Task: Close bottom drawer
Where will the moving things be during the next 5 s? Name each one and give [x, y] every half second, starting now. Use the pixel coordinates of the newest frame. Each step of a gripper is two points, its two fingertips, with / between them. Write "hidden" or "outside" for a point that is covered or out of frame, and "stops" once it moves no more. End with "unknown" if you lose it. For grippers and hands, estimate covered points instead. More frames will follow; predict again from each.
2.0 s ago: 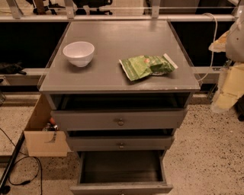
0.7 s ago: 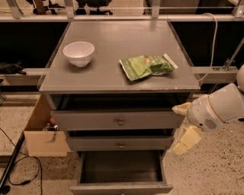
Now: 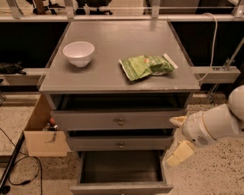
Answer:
robot gripper: [170, 120]/[166, 165] [173, 127]/[164, 173] [177, 131]/[166, 177] [170, 142]/[162, 184] [163, 154]/[159, 190] [158, 163]/[156, 193] [157, 167]/[155, 193] [156, 172]/[153, 193] [152, 177]/[148, 193] [147, 184]/[143, 193] [145, 189]/[140, 193]

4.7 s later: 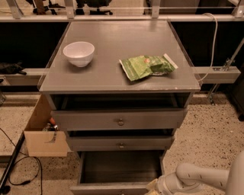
grey wooden drawer: [121, 173] [121, 173] [121, 173] [121, 173] [121, 173] [121, 173] [121, 173] [121, 171] [121, 167] [121, 164] [121, 162]
robot gripper: [146, 187]/[141, 193] [145, 191]/[140, 193] [144, 193]/[140, 193] [144, 193]/[140, 193] [145, 193]/[140, 193] [145, 193]/[140, 193] [143, 193]/[139, 193] [141, 193]/[137, 193] [141, 190]/[137, 193] [141, 187]/[137, 193] [142, 182]/[137, 193]

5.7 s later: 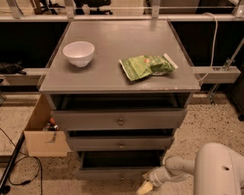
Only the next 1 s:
grey wooden drawer: [121, 160] [121, 153] [121, 150]
robot gripper: [143, 176]/[138, 193] [145, 166]/[137, 189] [145, 163]/[136, 185]

